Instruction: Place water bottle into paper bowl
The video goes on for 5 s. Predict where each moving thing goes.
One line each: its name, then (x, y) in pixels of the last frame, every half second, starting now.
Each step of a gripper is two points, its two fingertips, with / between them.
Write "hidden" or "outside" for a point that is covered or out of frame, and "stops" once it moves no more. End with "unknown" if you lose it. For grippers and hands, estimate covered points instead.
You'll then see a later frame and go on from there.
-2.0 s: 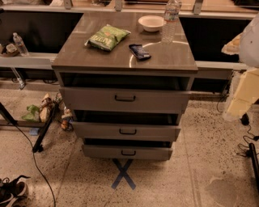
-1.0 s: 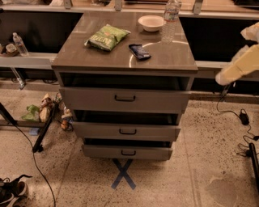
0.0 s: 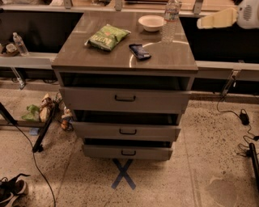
clear plastic water bottle: (171, 21) (171, 21) (171, 21) (171, 21) (171, 21) (171, 21) (170, 21) (168, 20) (166, 18) (165, 13) (164, 5)
robot gripper with yellow fingers: (198, 24)/(232, 11) (190, 23)/(221, 13) (182, 23)/(210, 14) (174, 24)/(198, 16) (163, 24)/(183, 15) (157, 24)/(175, 14) (153, 23)/(170, 14) (156, 21)/(168, 15) (157, 19)/(167, 14) (158, 14)/(167, 10) (158, 4)/(167, 1)

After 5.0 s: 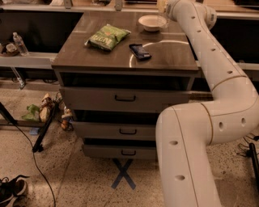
clear plastic water bottle: (164, 5) (158, 3) (154, 2) (152, 3) (153, 4) (153, 6) (153, 7) hidden hidden hidden (154, 24)
robot gripper with yellow fingers: (158, 4)/(167, 1) (152, 2)/(162, 1) (148, 1)/(159, 0) (146, 2)/(157, 1) (145, 3)/(159, 1) (145, 4)/(160, 3) (144, 4)/(161, 4) (136, 6)/(168, 8) (134, 7)/(172, 8) (135, 8)/(175, 7) (136, 2)/(177, 1)

